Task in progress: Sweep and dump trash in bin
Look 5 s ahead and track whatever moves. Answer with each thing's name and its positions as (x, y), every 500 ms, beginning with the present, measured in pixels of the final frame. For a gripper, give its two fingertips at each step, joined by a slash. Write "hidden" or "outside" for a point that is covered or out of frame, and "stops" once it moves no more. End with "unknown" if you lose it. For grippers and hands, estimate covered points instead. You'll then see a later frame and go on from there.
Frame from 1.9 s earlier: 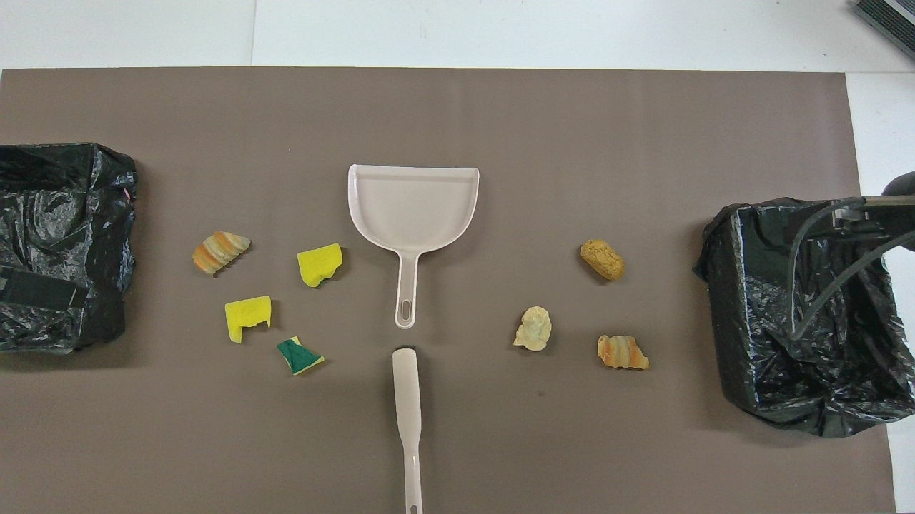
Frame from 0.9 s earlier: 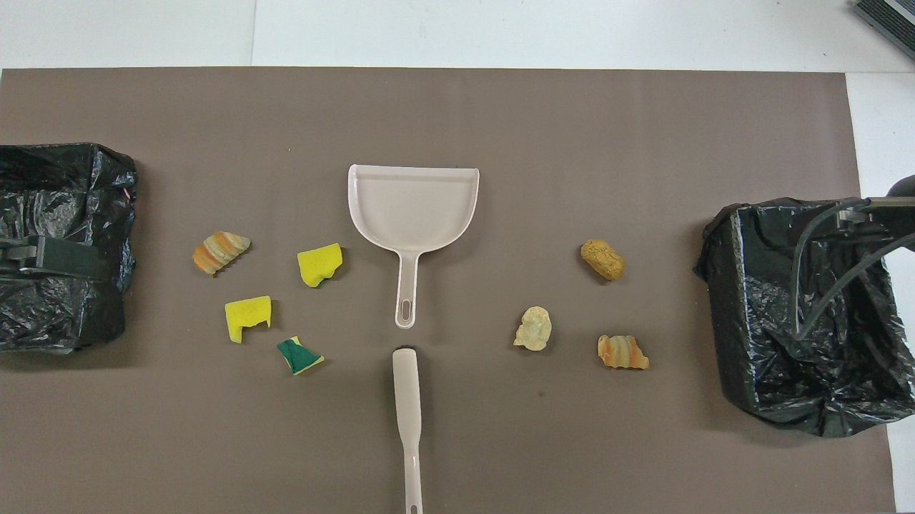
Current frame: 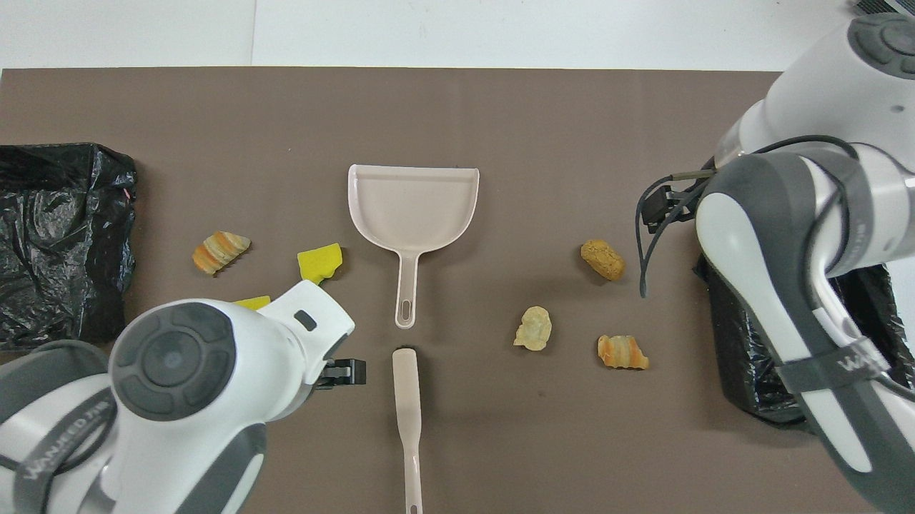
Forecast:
beige dustpan: (412, 228) (412, 228) (412, 228) (412, 228) (412, 228) (412, 228) (412, 228) (412, 228) (412, 228) (413, 226) (429, 215)
beige hand brush: (409, 435) (409, 435) (409, 435) (409, 435) (396, 432) (288, 398) (177, 325) (156, 282) (163, 274) (173, 263) (192, 268)
robot's left gripper: (338, 370)/(268, 373) (418, 435)/(358, 439) (437, 478)/(382, 481) (424, 477)/(400, 477) (401, 470)/(385, 470) (269, 453)/(251, 452) (160, 356)/(141, 357) (150, 320)/(132, 318) (159, 313)/(141, 311) (169, 287)/(153, 285) (181, 301)/(165, 299)
robot's right gripper: (717, 222)/(655, 226) (640, 212)/(581, 210) (597, 222)/(540, 219) (597, 223)/(540, 219) (593, 222)/(537, 219) (535, 237)/(478, 231) (435, 285)/(380, 277) (433, 289)/(389, 285) (433, 292)/(395, 290) (425, 291)/(408, 291) (468, 268)/(450, 275)

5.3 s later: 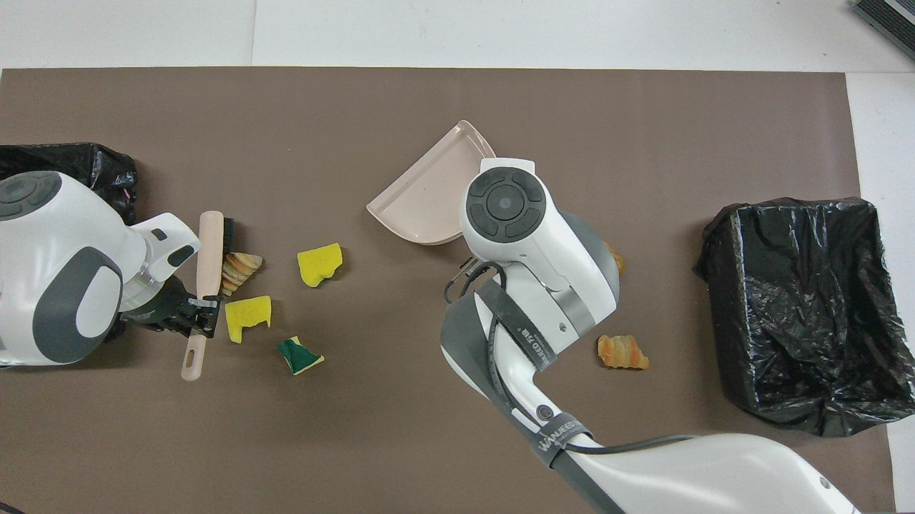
beige dustpan: (449, 204) (456, 225) (440, 247) (423, 260) (417, 267) (419, 276) (437, 289) (448, 306) (438, 312) (432, 313) (437, 323)
beige hand brush: (206, 293) (196, 305) (192, 310) (232, 321) (287, 324) (302, 316) (259, 311) (287, 329) (334, 342) (331, 349) (322, 380)
striped croissant piece: (236, 273) (254, 297) (257, 298) (260, 298) hidden hidden (323, 310) (340, 309) (390, 320) (425, 336) (431, 347)
yellow sponge chunk: (319, 264) (319, 264) (319, 264) (319, 264) (328, 264) (336, 265) (335, 267) (345, 268) (377, 284) (402, 304) (407, 317)
L-shaped yellow sponge piece: (247, 316) (270, 328) (274, 330) (277, 330) (299, 341) (322, 351) (325, 350) (338, 355) (360, 364) stops
green and yellow sponge piece: (299, 356) (299, 356) (299, 356) (299, 356) (319, 367) (340, 378) (340, 378) (342, 385) (345, 395) stops
robot's left gripper: (206, 327)/(190, 328) (202, 339)/(186, 343) (194, 352)/(178, 357) (249, 360)/(233, 362) (335, 370)/(320, 371) (314, 353)/(297, 355) (245, 340)/(229, 343) (294, 361)/(279, 363) (362, 384)/(347, 384) (324, 390)/(308, 396) (301, 477)/(286, 490)
robot's right gripper: (506, 244)/(492, 256) (531, 237)/(525, 253) (502, 255)/(500, 272) (492, 259)/(490, 277) (489, 266)/(488, 283) (488, 266)/(489, 283) (521, 268)/(522, 286) (523, 285)/(526, 303) (512, 287)/(514, 305) (511, 288)/(513, 306) (524, 289)/(528, 306)

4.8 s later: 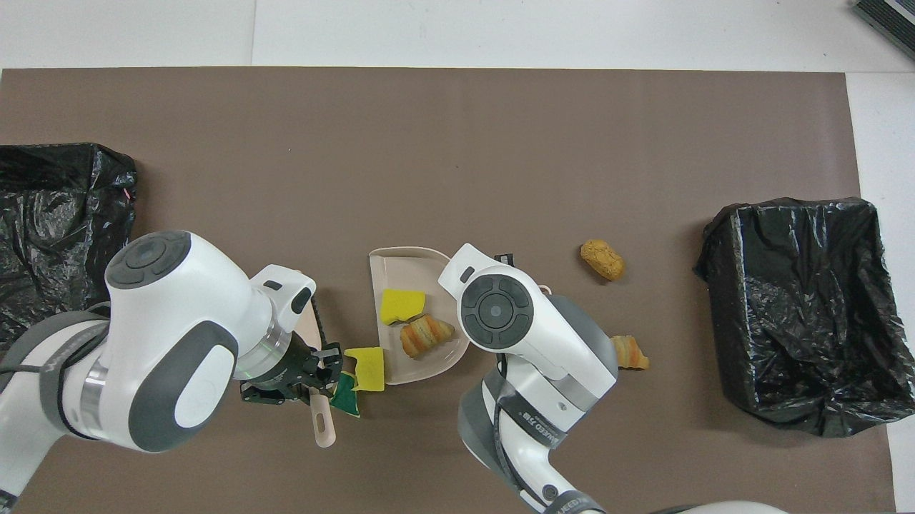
beige dustpan: (432, 313) (445, 337) (452, 351) (455, 346) (460, 323) (493, 292) (575, 247) (720, 254) (845, 298) (866, 308) (889, 312)
beige hand brush: (313, 357) (335, 412) (369, 423) (390, 383) (349, 353) (296, 320) (268, 272) (231, 257) (270, 280) (294, 287) (316, 296)
striped croissant piece: (425, 336) (440, 363) (450, 377) (453, 370) (456, 346) (483, 317) (564, 276) (706, 281) (842, 318) (852, 326) (812, 333)
yellow sponge chunk: (402, 304) (414, 335) (441, 347) (470, 334) (477, 313) (509, 283) (594, 243) (735, 246) (872, 285) (888, 296) (880, 303)
L-shaped yellow sponge piece: (365, 367) (369, 367) (395, 344) (432, 306) (438, 282) (471, 246) (557, 200) (690, 207) (816, 249) (834, 260) (833, 272)
green and yellow sponge piece: (345, 395) (347, 388) (376, 361) (415, 324) (412, 299) (441, 262) (522, 217) (660, 231) (788, 274) (803, 282) (799, 287)
robot's left gripper: (298, 438)/(282, 449) (341, 483)/(329, 496) (399, 453)/(386, 461) (405, 419)/(390, 422) (357, 390)/(340, 391) (302, 365)/(283, 364) (264, 312)/(246, 311) (227, 299)/(211, 297) (268, 319)/(252, 318) (311, 329)/(295, 328) (311, 329)/(295, 328)
robot's right gripper: (514, 285)/(517, 303) (527, 304)/(533, 321) (523, 311)/(530, 328) (531, 306)/(537, 323) (541, 293)/(546, 311) (581, 269)/(584, 289) (688, 230)/(688, 251) (835, 233)/(838, 254) outside outside outside

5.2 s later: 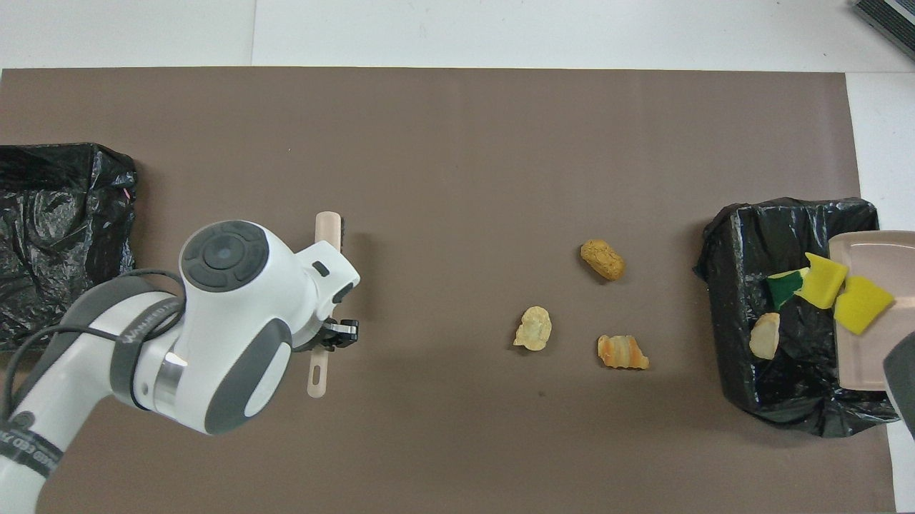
beige dustpan: (901, 310) (912, 310) (904, 310) (851, 283) (798, 256) (693, 199) (595, 168) (484, 176) (411, 195) stops
beige hand brush: (325, 301) (379, 357) (389, 418) stops
yellow sponge chunk: (862, 304) (876, 304) (816, 323) (813, 324) (811, 326) (809, 323) hidden (809, 323) stops
L-shaped yellow sponge piece: (821, 280) (829, 281) (838, 287) hidden hidden hidden hidden (841, 287) stops
robot's left gripper: (330, 341)/(313, 341) (396, 432)/(381, 432) (397, 454)/(381, 454) (410, 446)/(364, 447) (347, 356)/(289, 361) (211, 306)/(149, 304) (161, 271)/(88, 264) stops
robot's right gripper: outside outside outside outside outside/(910, 318) (770, 278)/(751, 289) (626, 253)/(606, 257) (490, 253)/(471, 253) (411, 267)/(393, 265) (451, 244)/(395, 240) (568, 206)/(506, 216)

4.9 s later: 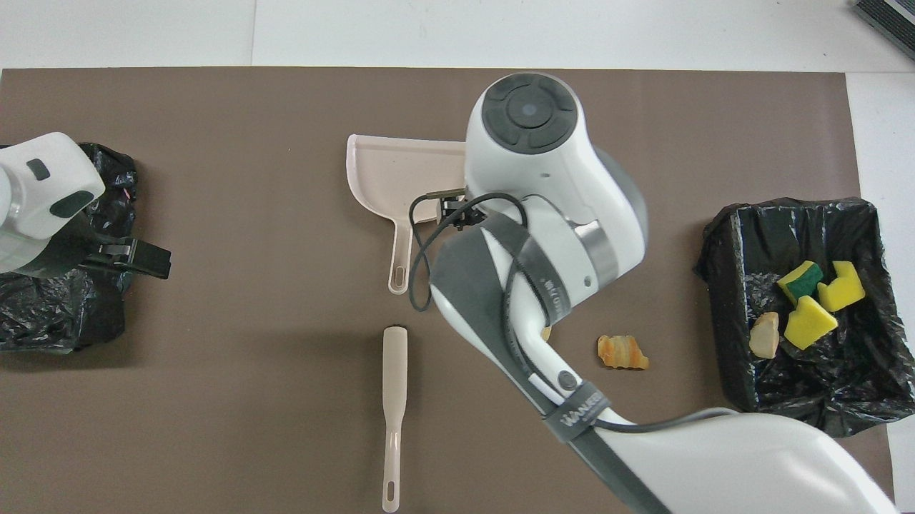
robot's right gripper: (529, 217)/(468, 222) (658, 182)/(596, 202) (776, 164)/(711, 183) (838, 176)/(763, 182) (858, 189)/(784, 189) (862, 217)/(786, 217) (860, 240)/(785, 239) (858, 241)/(784, 240) (855, 241)/(781, 241) (715, 275)/(646, 276) (558, 354)/(493, 347)

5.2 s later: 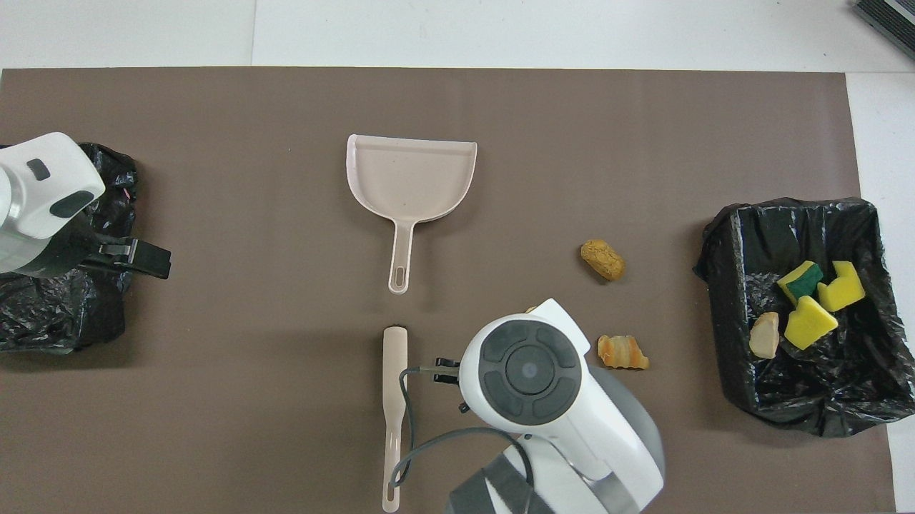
beige hand brush: (393, 415) (393, 415) (393, 415) (393, 415) (394, 419) (433, 406) (492, 387) (583, 380) (638, 404) (624, 397) (596, 380)
striped croissant piece: (622, 351) (622, 351) (622, 351) (622, 351) (622, 351) (622, 351) (622, 351) hidden hidden (609, 347) (573, 337)
robot's left gripper: (160, 268)/(88, 261) (160, 268)/(88, 261) (160, 268)/(88, 261) (160, 268)/(88, 261) (160, 268)/(88, 261) (165, 266)/(93, 258) (285, 240)/(214, 233) (408, 235)/(351, 225) (428, 249)/(376, 237) (419, 259)/(383, 248) (369, 252)/(354, 240)
robot's right gripper: (526, 378)/(463, 370) (458, 444)/(399, 439) (428, 457)/(375, 455) (416, 450)/(373, 449) (405, 448)/(380, 448) (409, 441)/(394, 439) (495, 418)/(479, 413) (599, 402)/(582, 397) (639, 432)/(623, 426) (630, 426)/(614, 422) (593, 403)/(578, 402)

